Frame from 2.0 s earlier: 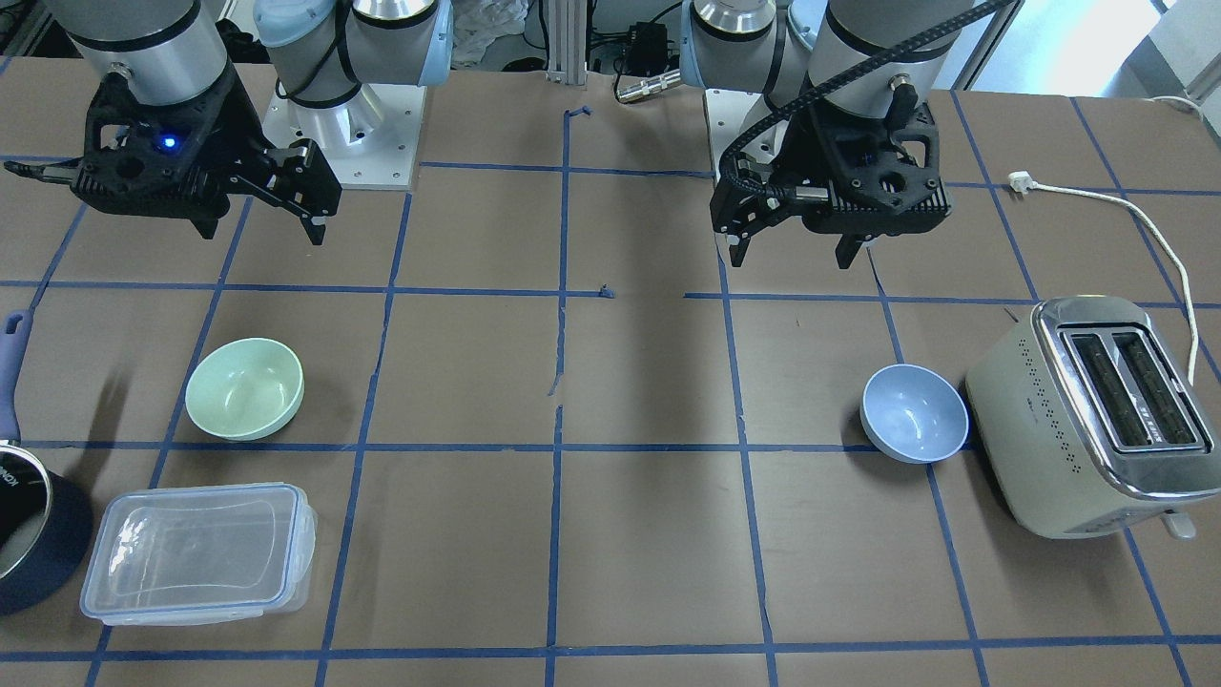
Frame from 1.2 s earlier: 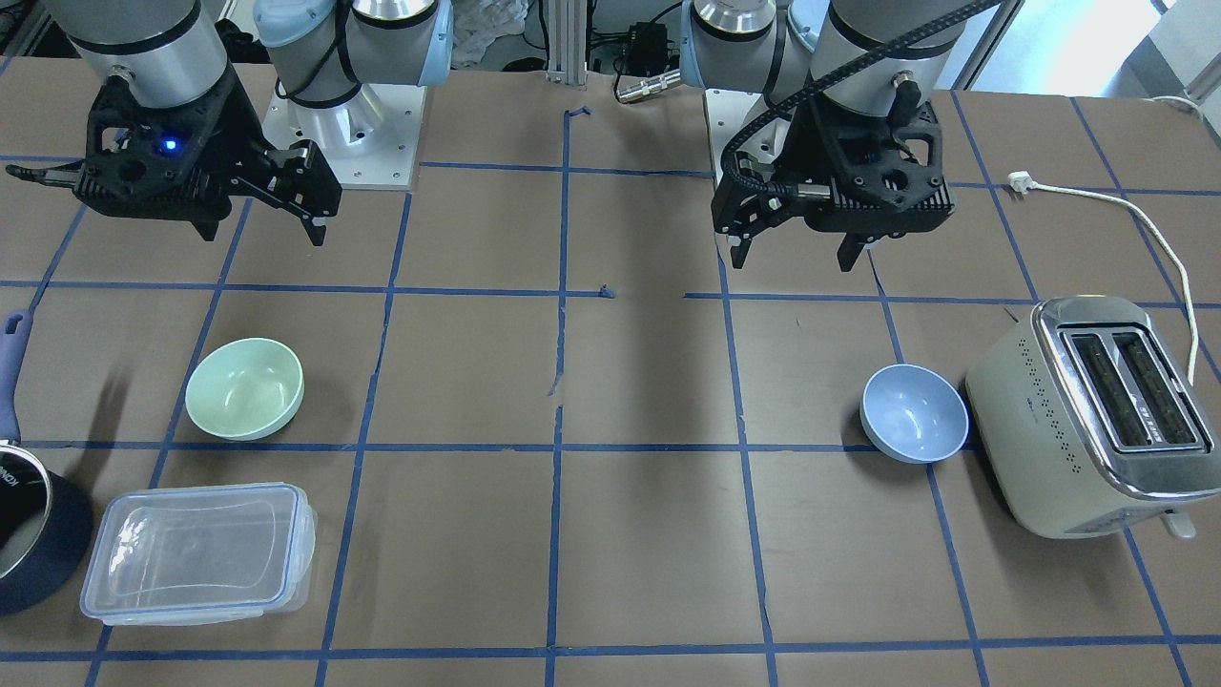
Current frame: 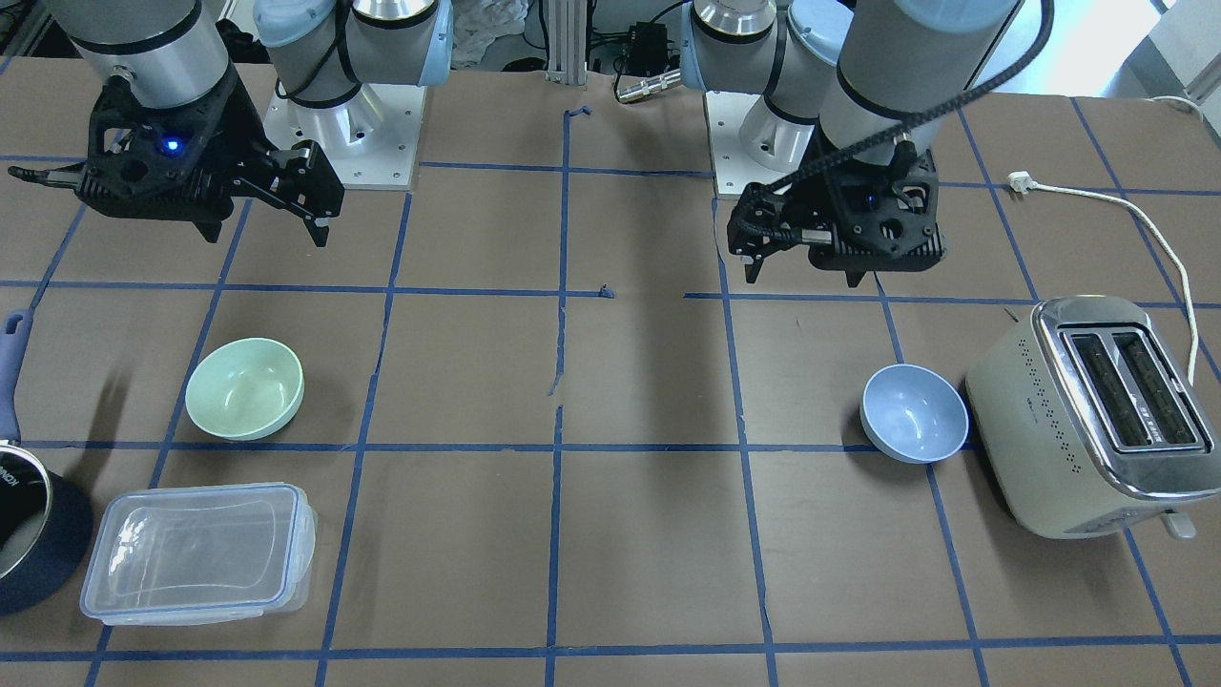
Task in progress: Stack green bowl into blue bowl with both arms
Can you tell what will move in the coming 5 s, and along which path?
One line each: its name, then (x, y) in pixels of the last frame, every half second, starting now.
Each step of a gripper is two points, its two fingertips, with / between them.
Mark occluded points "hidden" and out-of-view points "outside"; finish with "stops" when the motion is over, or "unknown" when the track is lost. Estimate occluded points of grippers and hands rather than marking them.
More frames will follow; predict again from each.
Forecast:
blue bowl: (914, 412) (914, 412) (914, 412) (914, 412) (907, 417) (878, 437) (810, 443) (705, 435) (599, 428) (553, 426) (546, 426)
robot's left gripper: (852, 273)/(760, 273) (909, 347)/(829, 340) (925, 399)/(857, 395) (900, 412)/(853, 409) (872, 414)/(868, 413) (847, 425)/(843, 424) (739, 441)/(735, 441) (598, 438)/(594, 438) (518, 413)/(514, 413) (546, 417)/(502, 415) (620, 402)/(538, 404)
robot's right gripper: (321, 239)/(222, 235) (321, 241)/(223, 237) (322, 241)/(223, 237) (322, 241)/(224, 237) (321, 241)/(223, 237) (323, 243)/(226, 238) (316, 257)/(221, 251) (307, 332)/(216, 325) (292, 392)/(213, 384) (307, 416)/(234, 409) (310, 418)/(238, 411)

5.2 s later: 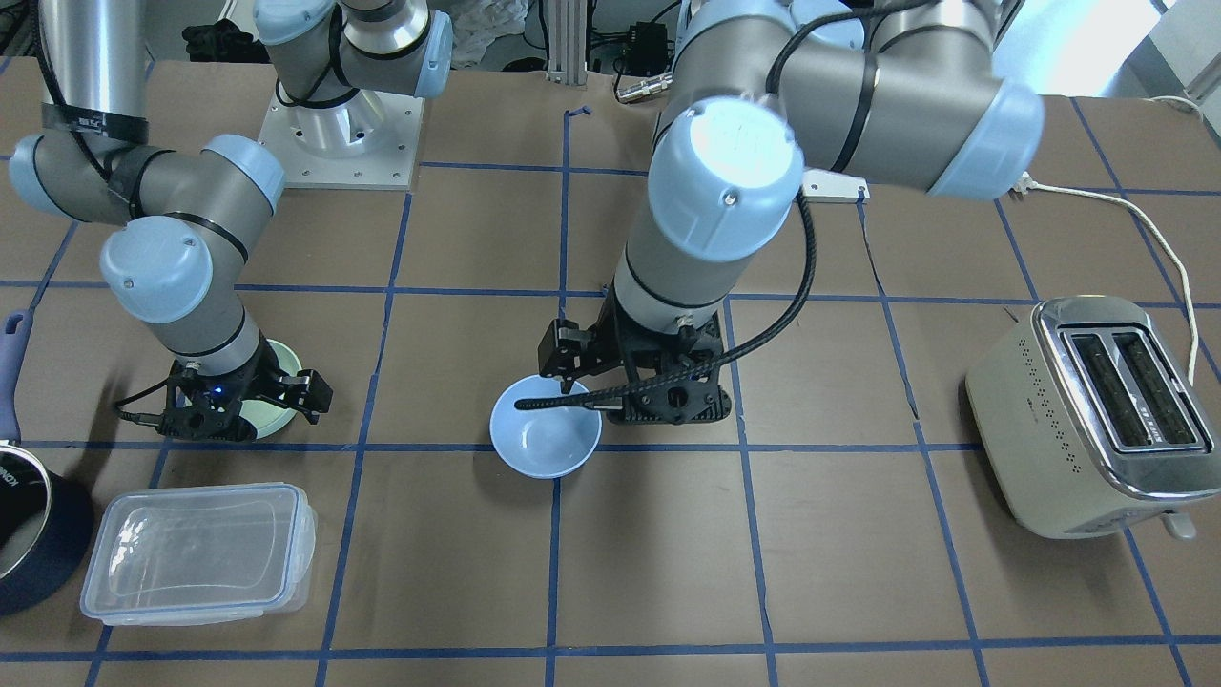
green bowl: (244, 387) (230, 402) (218, 407) (238, 407) (305, 414) (372, 415) (440, 409) (505, 403) (520, 407) (534, 413) (545, 419)
robot's left gripper: (659, 377)/(571, 380) (715, 262)/(621, 262) (791, 264)/(698, 268) (855, 275)/(762, 274) (866, 258)/(774, 258) (870, 259)/(778, 261) stops
robot's right gripper: (313, 417)/(241, 411) (298, 416)/(269, 414) (283, 415)/(279, 415) (271, 402)/(267, 402) (328, 408)/(324, 408) (468, 417)/(464, 417) (548, 406)/(544, 406) (567, 404)/(563, 404) (584, 405)/(580, 405) (601, 419)/(584, 418) (604, 429)/(529, 427)

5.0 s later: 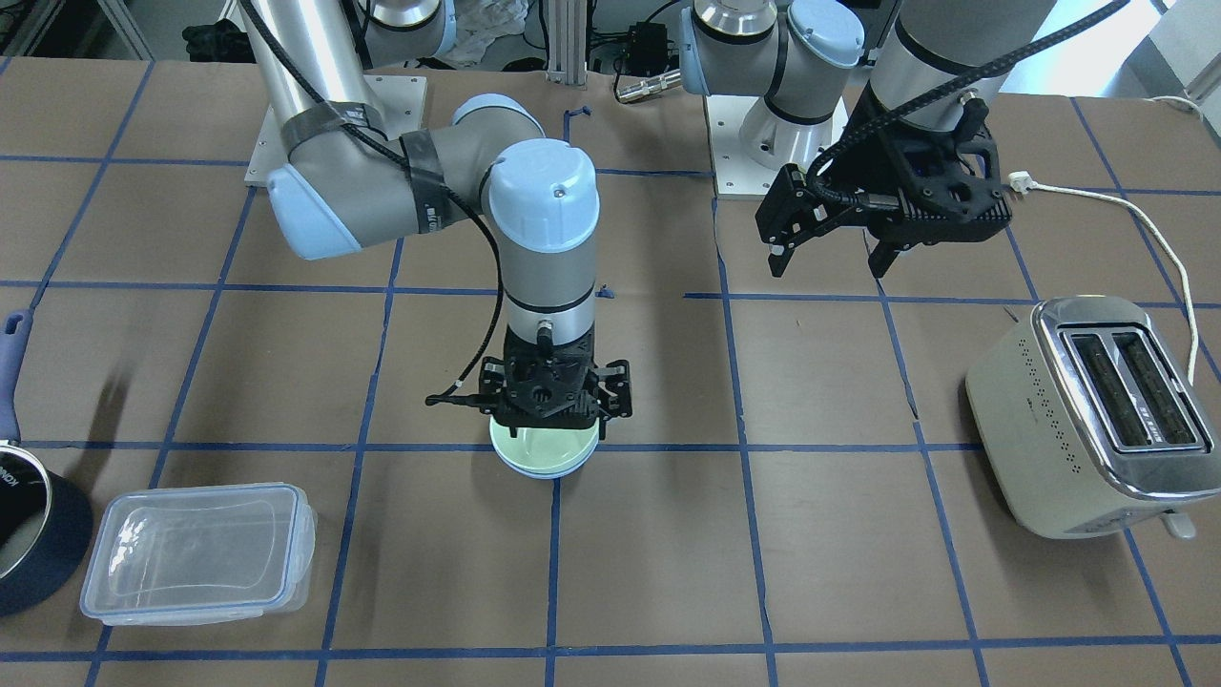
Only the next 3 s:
robot's right gripper: (595, 430)/(518, 427) (483, 395)/(400, 382) (426, 314)/(338, 305) (381, 278)/(290, 272) (353, 268)/(260, 264) (328, 258)/(231, 250) (311, 241)/(214, 232)

